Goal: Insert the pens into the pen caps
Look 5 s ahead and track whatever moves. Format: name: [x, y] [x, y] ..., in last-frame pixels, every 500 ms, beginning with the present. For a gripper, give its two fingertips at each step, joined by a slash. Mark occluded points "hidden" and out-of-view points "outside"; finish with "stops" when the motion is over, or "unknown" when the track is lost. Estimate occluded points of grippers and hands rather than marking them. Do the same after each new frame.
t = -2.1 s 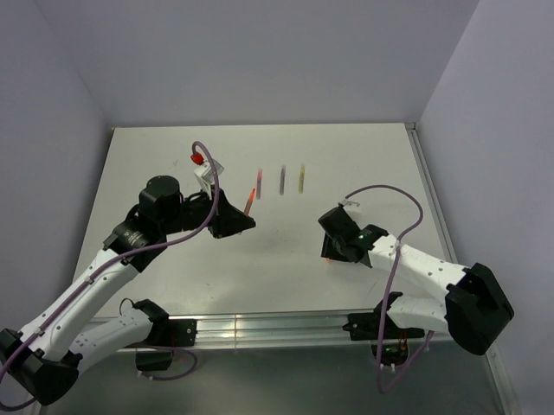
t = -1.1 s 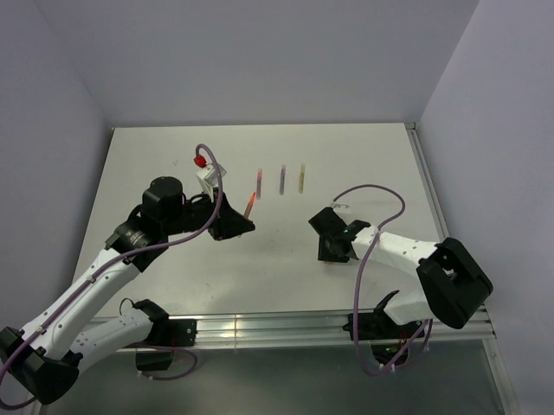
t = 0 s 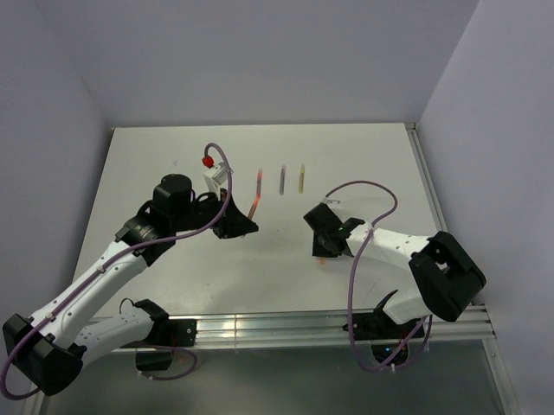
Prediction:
orange pen: [250, 216] [251, 216] [252, 216] [250, 217] [249, 217] [250, 217] [253, 217] [258, 213] [262, 209] [260, 209] [256, 206]
translucent orange pen cap: [323, 260] [321, 260] [321, 260] [321, 260] [320, 260] [318, 261] [314, 259] [302, 229] [283, 181] [275, 174] [269, 178]
robot's left gripper: [256, 226]/[257, 226] [257, 226]/[258, 227] [257, 227]/[258, 228] [255, 226]/[256, 227] [255, 227]/[256, 228] [255, 227]/[257, 228] [257, 228]/[258, 229] [262, 228]/[264, 229] [268, 219]/[269, 220] [266, 220]/[267, 221] [261, 214]/[262, 215]
robot's right gripper: [317, 253]/[323, 253] [313, 253]/[320, 254] [311, 253]/[317, 254] [314, 260]/[325, 260] [313, 259]/[322, 259] [313, 258]/[319, 258] [312, 255]/[314, 255] [304, 229]/[306, 229] [283, 170]/[285, 171] [277, 166]/[278, 167] [269, 171]/[270, 172]

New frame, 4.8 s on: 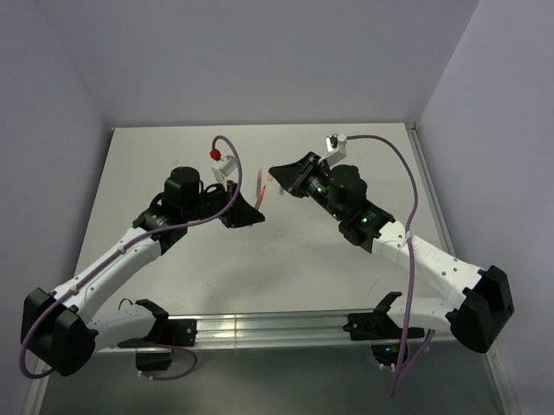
orange pen: [257, 206] [255, 206] [254, 206] [252, 206] [246, 207] [239, 209] [235, 216] [235, 219] [243, 227] [286, 185] [312, 185]
translucent orange pen cap: [271, 176] [266, 181] [263, 182] [258, 184] [251, 186] [244, 187] [240, 194] [241, 198] [247, 208] hidden [324, 172]
robot's left gripper: [262, 216]/[264, 217] [260, 215]/[262, 216] [260, 216]/[262, 216] [259, 214]/[261, 215] [252, 215]/[254, 215] [245, 215]/[246, 216] [241, 222]/[242, 223] [241, 226]/[242, 227] [238, 208]/[244, 211] [222, 198]/[231, 202] [217, 203]/[227, 206]
robot's right gripper: [271, 169]/[273, 170] [266, 174]/[268, 174] [264, 174]/[265, 175] [260, 180]/[261, 180] [251, 183]/[252, 183] [242, 186]/[244, 186] [237, 195]/[239, 195] [238, 200]/[240, 200] [245, 204]/[247, 204] [288, 162]/[290, 162] [322, 171]/[323, 171]

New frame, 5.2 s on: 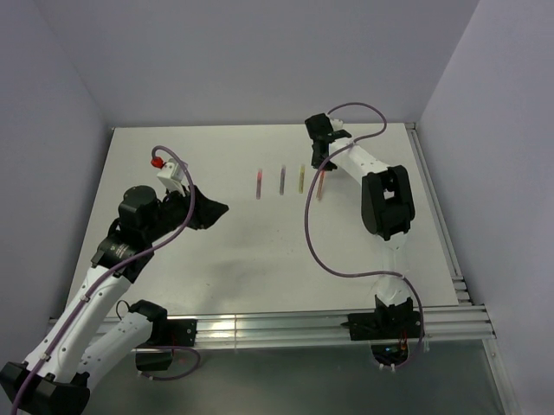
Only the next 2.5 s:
robot's right gripper: [324, 169]/[325, 170] [324, 171]/[326, 172] [321, 171]/[333, 173] [323, 141]/[352, 149] [319, 171]/[346, 176] unknown

